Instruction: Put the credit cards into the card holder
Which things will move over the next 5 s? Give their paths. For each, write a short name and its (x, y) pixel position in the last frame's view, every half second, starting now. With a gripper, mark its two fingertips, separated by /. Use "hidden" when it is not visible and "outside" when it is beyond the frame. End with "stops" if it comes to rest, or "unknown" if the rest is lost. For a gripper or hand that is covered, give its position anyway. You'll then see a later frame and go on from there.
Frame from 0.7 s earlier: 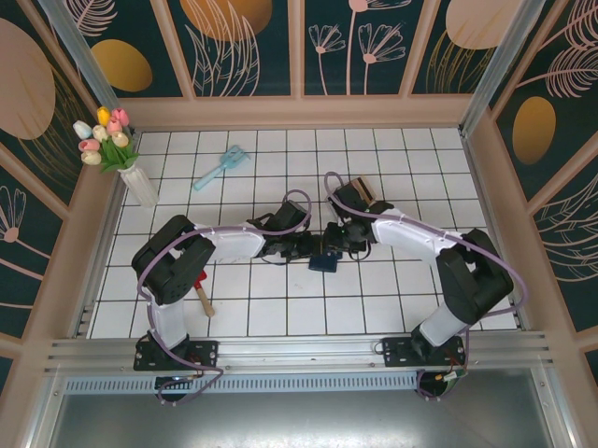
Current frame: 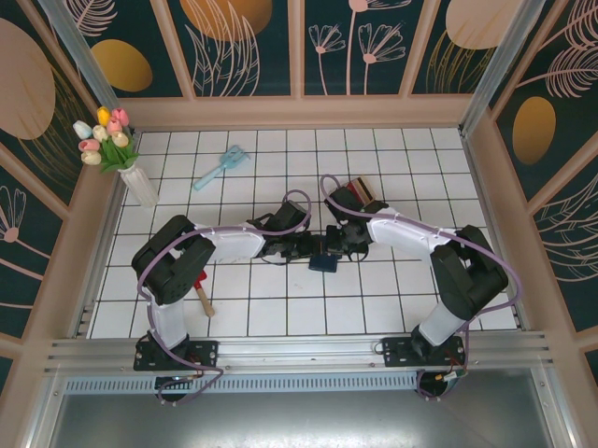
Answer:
robot's left gripper: (311, 252)/(318, 251) (311, 252)/(318, 251) (312, 252)/(318, 251) (312, 252)/(318, 251) (312, 252)/(318, 251) (312, 252)/(318, 251) (312, 252)/(318, 251) (312, 252)/(318, 251) (312, 252)/(318, 250) (284, 223)/(302, 220) (163, 219)/(196, 205)
robot's right gripper: (335, 249)/(336, 249) (329, 251)/(329, 251) (329, 250)/(329, 250) (328, 251)/(328, 251) (327, 251)/(327, 251) (328, 250)/(329, 250) (328, 253)/(328, 253) (329, 253)/(330, 253) (328, 250)/(330, 251) (383, 181)/(405, 190) (415, 212)/(438, 219)

